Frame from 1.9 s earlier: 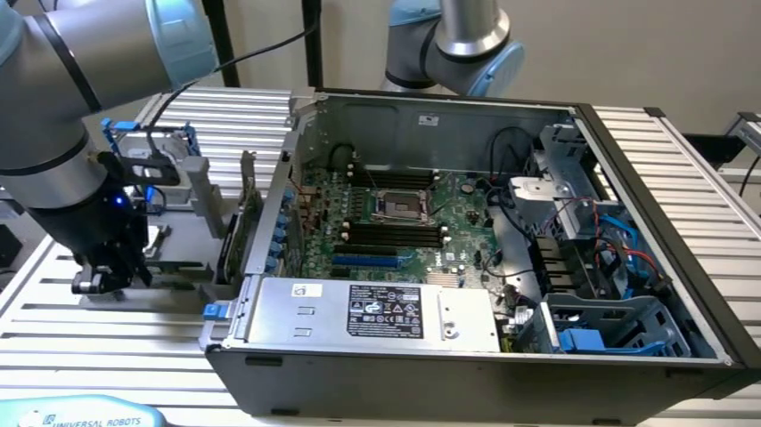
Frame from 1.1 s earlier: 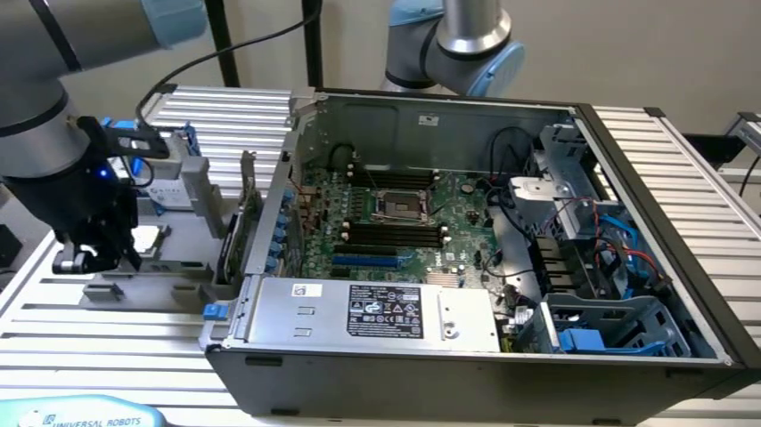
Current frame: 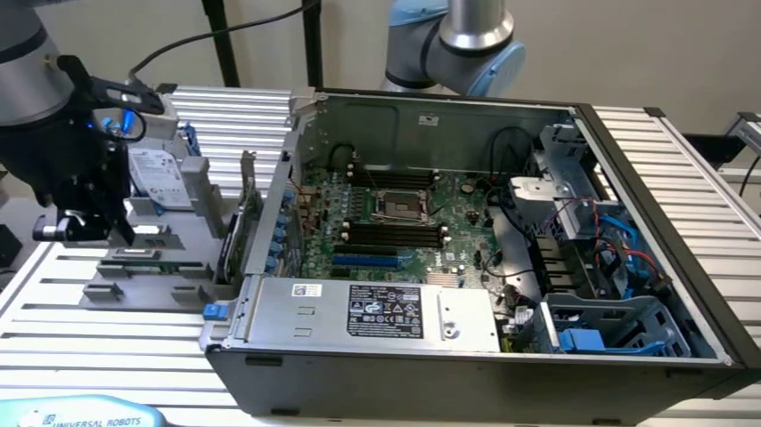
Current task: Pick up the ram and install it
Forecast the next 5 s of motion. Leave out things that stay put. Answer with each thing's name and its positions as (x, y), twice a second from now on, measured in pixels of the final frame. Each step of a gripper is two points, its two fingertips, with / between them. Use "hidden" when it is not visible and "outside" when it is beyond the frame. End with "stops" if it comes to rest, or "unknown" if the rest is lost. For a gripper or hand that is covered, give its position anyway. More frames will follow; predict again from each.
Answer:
green RAM stick: (119, 241) (127, 227) (137, 213) (151, 198) (165, 183) (186, 173) (210, 167) (234, 165) (261, 164) (285, 164) (309, 165)
gripper: (124, 240)/(123, 243) (129, 227)/(128, 229) (141, 213)/(139, 215) (155, 197)/(154, 200) (171, 181)/(170, 183) (192, 168)/(191, 171) (217, 164)/(216, 166) (242, 161)/(241, 164) (267, 160)/(266, 163) (291, 160)/(291, 163) (315, 162)/(315, 165)

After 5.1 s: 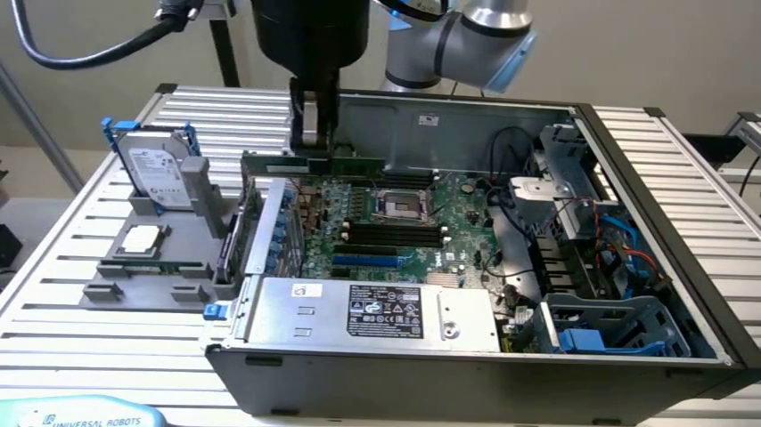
green RAM stick: (314, 166) (339, 171) (360, 173) (380, 173) (383, 170) (385, 167) stops
gripper: (320, 163)/(320, 166) (344, 168)/(344, 171) (367, 172)/(367, 174) (385, 170)/(385, 173) (393, 164)/(393, 167) stops

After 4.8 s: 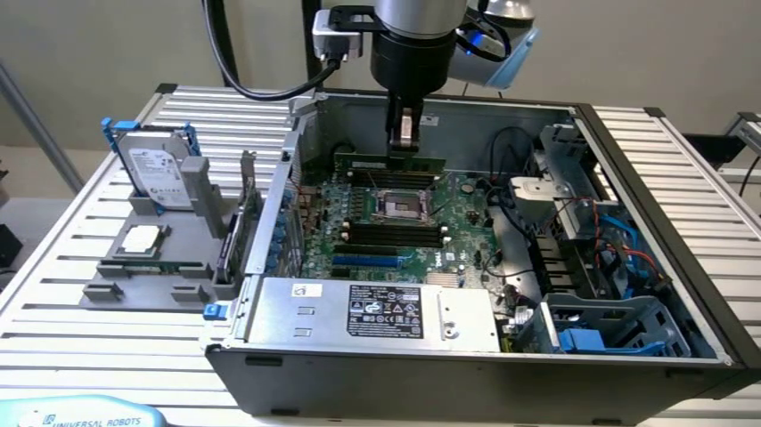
green RAM stick: (390, 165) (390, 165) (391, 167) (392, 170) (395, 174) (397, 179) (397, 182) (397, 187) (397, 192) (398, 199) (400, 206)
gripper: (394, 162)/(394, 164) (394, 162)/(394, 164) (394, 164)/(394, 166) (395, 167)/(395, 169) (399, 171)/(399, 173) (401, 177)/(401, 178) (400, 181)/(400, 183) (400, 186)/(400, 188) (399, 191)/(399, 193) (401, 197)/(401, 199) (403, 203)/(404, 205)

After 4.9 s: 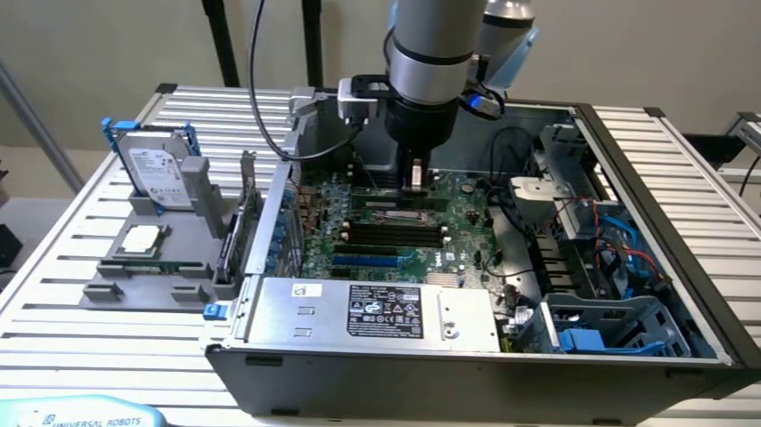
green RAM stick: (400, 204) (400, 213) (399, 222) (399, 227) stops
gripper: (403, 202)/(403, 203) (404, 210)/(404, 211) (404, 219)/(404, 221) (403, 224)/(403, 226) stops

